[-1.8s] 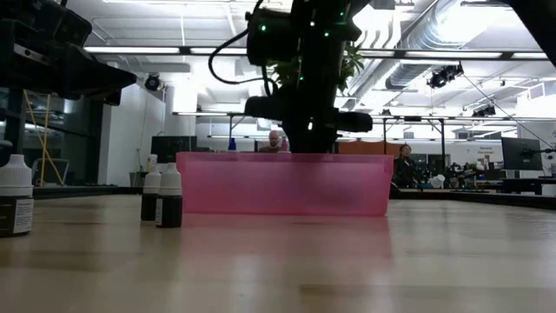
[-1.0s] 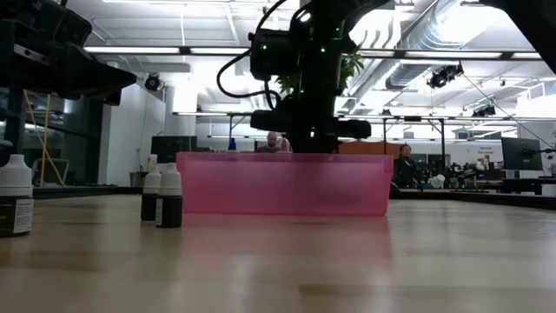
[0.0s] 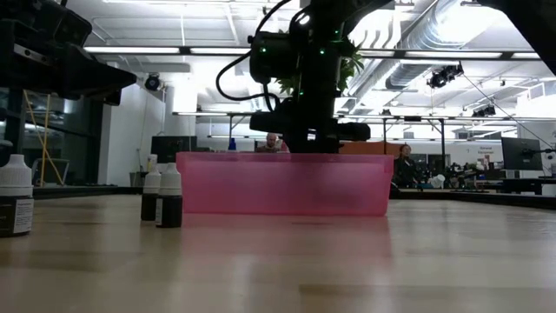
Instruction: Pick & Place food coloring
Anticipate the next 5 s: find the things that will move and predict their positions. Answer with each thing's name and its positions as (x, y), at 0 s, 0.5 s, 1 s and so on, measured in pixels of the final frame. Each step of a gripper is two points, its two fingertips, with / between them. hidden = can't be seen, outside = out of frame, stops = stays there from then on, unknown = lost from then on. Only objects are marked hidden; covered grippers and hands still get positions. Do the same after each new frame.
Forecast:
robot's right gripper: (300, 184)/(310, 184) (299, 184)/(311, 184) (299, 182)/(311, 182) (298, 164)/(310, 165) (271, 121)/(282, 126) (272, 60)/(278, 69) (239, 52)/(244, 69) (174, 131)/(184, 138) (189, 157)/(198, 161) (177, 156)/(187, 160) (168, 163)/(179, 167)

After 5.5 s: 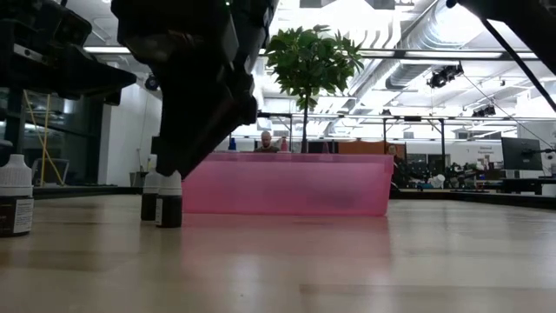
dark food coloring bottle with white cap: (169, 197) (169, 197) (168, 197) (170, 157) (207, 88) (250, 106) (269, 132) (274, 140) hidden hidden hidden
robot's right gripper: (165, 174)/(176, 177) (162, 187)/(175, 189) (164, 187)/(170, 188) (163, 158)/(169, 160) (198, 58)/(203, 64) (263, 104)/(267, 105) (263, 132)/(267, 133) (269, 135)/(274, 136) (293, 136)/(298, 136) (285, 173)/(291, 173) (286, 188)/(292, 188)

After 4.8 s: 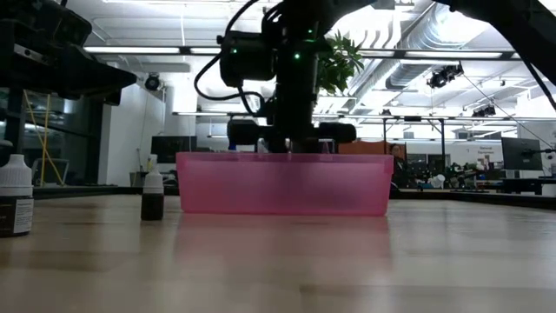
robot's right gripper: (283, 188)/(289, 188) (292, 183)/(298, 183) (290, 183)/(299, 182) (289, 183)/(297, 182) (286, 184)/(300, 183) (290, 169)/(305, 168) (270, 119)/(284, 121) (235, 44)/(250, 55) outside/(205, 2) (150, 69)/(165, 84) (147, 129)/(165, 135)

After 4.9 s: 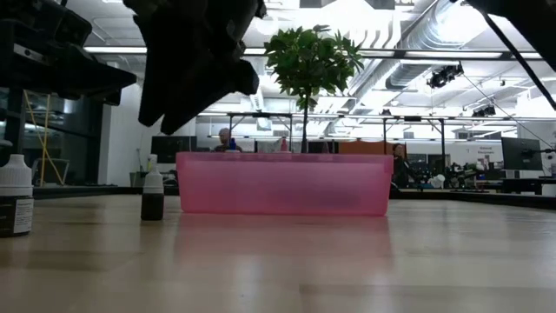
dark food coloring bottle with white cap: (153, 194) (153, 194) (152, 194) (151, 194) (152, 194) (152, 194) (153, 194) (134, 149) (183, 114) (249, 84) (251, 98)
robot's right gripper: (145, 124)/(163, 131) (140, 156)/(160, 162) (142, 172)/(162, 177) (139, 189)/(160, 192) (133, 185)/(155, 188) (138, 186)/(153, 188) (145, 186)/(153, 188) (127, 149)/(135, 153) (181, 74)/(187, 79) (246, 78)/(252, 80) (255, 107)/(260, 108)

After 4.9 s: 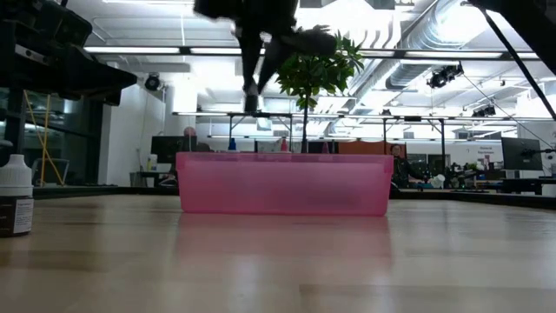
robot's right gripper: (248, 93)/(254, 94) (253, 164)/(259, 165) (264, 171)/(270, 171) (271, 173)/(276, 173) (270, 178)/(276, 178) (270, 181)/(277, 181) (268, 183)/(275, 183) (266, 184)/(273, 184) (265, 185)/(272, 185) (258, 185)/(269, 185) (255, 187)/(270, 187)

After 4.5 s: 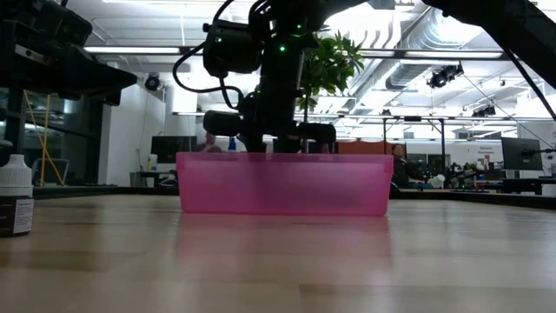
robot's right gripper: (258, 185)/(269, 185) (255, 187)/(270, 187) (257, 185)/(271, 185) (260, 181)/(274, 181) (262, 150)/(275, 151) (257, 85)/(270, 89) (228, 1)/(243, 12) outside outside outside/(134, 10) (94, 51)/(127, 74)

